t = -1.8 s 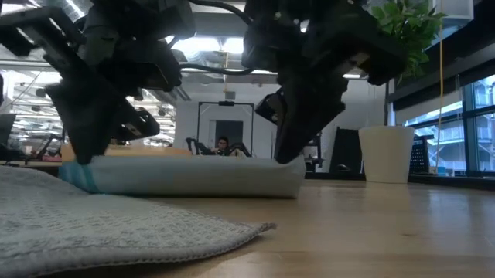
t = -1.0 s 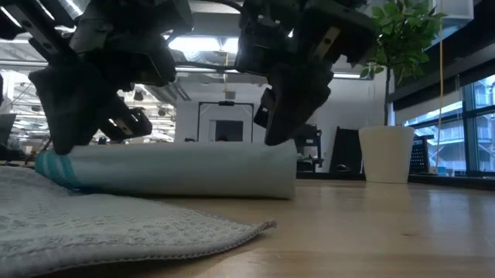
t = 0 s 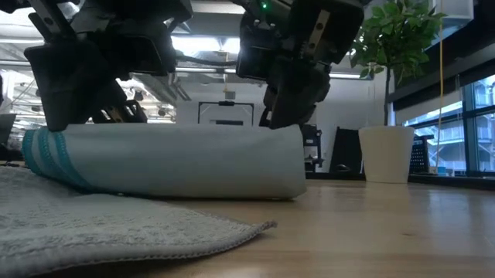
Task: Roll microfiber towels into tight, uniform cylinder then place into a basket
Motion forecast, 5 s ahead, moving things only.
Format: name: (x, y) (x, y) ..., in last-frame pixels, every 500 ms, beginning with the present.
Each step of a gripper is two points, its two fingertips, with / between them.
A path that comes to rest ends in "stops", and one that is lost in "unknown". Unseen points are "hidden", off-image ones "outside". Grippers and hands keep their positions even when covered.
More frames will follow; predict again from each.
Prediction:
light blue striped towel: (166, 161) (170, 161) (173, 174) (171, 171) (168, 171) (173, 173) (172, 176) (168, 179) (167, 180) (166, 181) (164, 183)
robot's left gripper: (43, 130)/(43, 130) (67, 130)/(67, 130) (93, 155)/(93, 155) (82, 170)/(82, 170) (64, 150)/(64, 150) (63, 163)/(63, 163) (69, 181)/(69, 181) (48, 201)/(48, 201) stops
robot's right gripper: (282, 131)/(282, 131) (277, 131)/(277, 131) (263, 151)/(263, 151) (263, 143)/(263, 144) (274, 144)/(274, 144) (275, 148)/(275, 148) (275, 148)/(275, 148) (271, 144)/(269, 148) (247, 148)/(244, 152) (243, 166)/(238, 168) (241, 193)/(236, 194)

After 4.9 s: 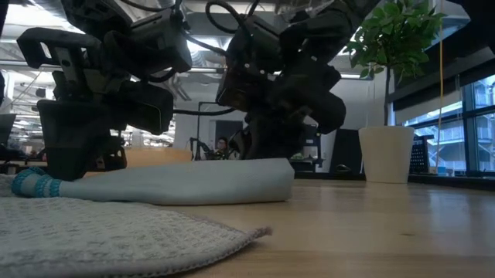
light blue striped towel: (164, 183) (162, 183) (160, 184) (164, 183) (169, 182) (170, 182) (172, 182) (184, 181) (192, 180) stops
robot's left gripper: (49, 202)/(49, 202) (52, 205)/(48, 201) (73, 175)/(66, 168) (88, 148)/(81, 143) (76, 148)/(68, 144) (89, 143)/(81, 140) (102, 137)/(95, 133) (101, 137)/(95, 134) (108, 137)/(102, 134) (130, 103)/(126, 100) (141, 106)/(140, 103)
robot's right gripper: (241, 193)/(237, 194) (240, 193)/(235, 194) (241, 194)/(237, 196) (243, 190)/(240, 192) (240, 152)/(238, 155) (255, 131)/(247, 134) (246, 190)/(242, 187) (252, 191)/(250, 189) (252, 159)/(248, 158) (272, 113)/(268, 113) (269, 121)/(264, 121)

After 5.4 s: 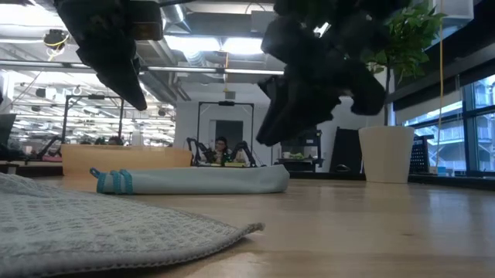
light blue striped towel: (193, 180) (192, 180) (188, 181) (191, 181) (200, 173) (208, 160) (216, 164) (216, 166) (220, 162) (226, 163) (232, 163)
robot's left gripper: (144, 108)/(143, 105) (144, 108)/(143, 105) (144, 108)/(143, 105) (143, 108)/(143, 105) (143, 108)/(142, 106) (137, 106)/(135, 103) (137, 107)/(135, 104) (136, 129)/(133, 127) (167, 129)/(165, 129) (179, 153)/(178, 154) (182, 154)/(180, 155)
robot's right gripper: (265, 142)/(258, 140) (252, 183)/(241, 173) (245, 191)/(239, 183) (242, 193)/(241, 193) (261, 160)/(261, 160) (252, 132)/(252, 132) (255, 142)/(255, 142) (252, 142)/(252, 142) (249, 137)/(249, 137) stops

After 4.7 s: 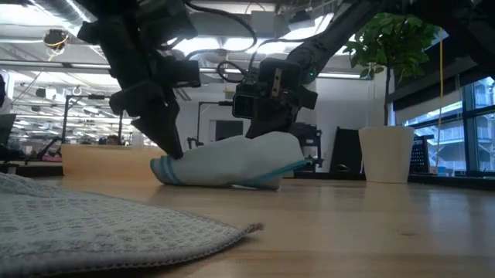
light blue striped towel: (230, 163) (234, 163) (234, 168) (234, 167) (234, 161) (233, 165) (234, 165) (231, 165) (236, 168) (241, 163) (241, 168)
robot's left gripper: (180, 156)/(178, 157) (184, 154)/(182, 155) (187, 159)/(185, 160) (189, 158)/(187, 159) (189, 158)/(186, 159) (198, 153)/(195, 154) (197, 178)/(194, 179) (192, 186)/(189, 187) stops
robot's right gripper: (249, 137)/(249, 137) (249, 137)/(248, 137) (250, 154)/(250, 154) (246, 147)/(246, 148) (247, 136)/(247, 137) (245, 147)/(245, 148) (244, 149)/(244, 150) (241, 149)/(240, 150) (256, 152)/(256, 153) (259, 136)/(259, 137) (260, 128)/(258, 138)

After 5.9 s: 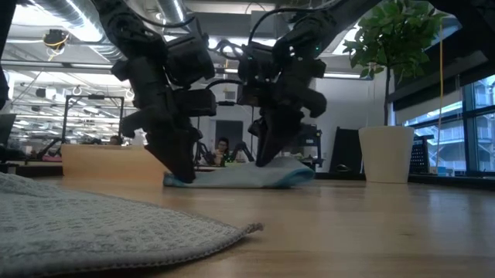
light blue striped towel: (240, 176) (234, 179) (233, 179) (233, 178) (228, 178) (227, 177) (226, 177) (226, 177) stops
robot's left gripper: (188, 186)/(185, 186) (179, 188)/(176, 188) (182, 165)/(179, 165) (177, 104)/(174, 102) (162, 85)/(159, 83) (159, 92)/(157, 90) (159, 92)/(156, 90) (161, 93)/(158, 91) (156, 106)/(155, 105) (165, 114)/(160, 114) (195, 138)/(186, 140)
robot's right gripper: (264, 161)/(259, 164) (264, 179)/(260, 181) (264, 182)/(260, 184) (264, 183)/(260, 184) (256, 177)/(252, 179) (252, 174)/(248, 175) (251, 172)/(248, 174) (251, 172)/(247, 174) (249, 171)/(246, 173) stops

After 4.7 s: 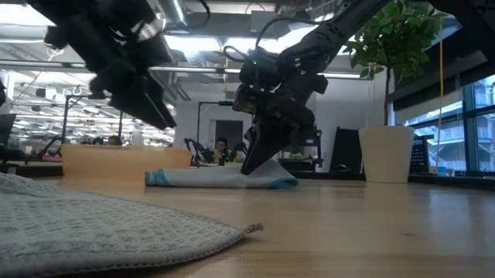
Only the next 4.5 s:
robot's left gripper: (175, 126)/(166, 127) (205, 147)/(198, 152) (214, 174)/(208, 184) (205, 180)/(201, 186) (204, 171)/(197, 176) (201, 184)/(193, 191) (204, 183)/(197, 190) (203, 181)/(200, 189) stops

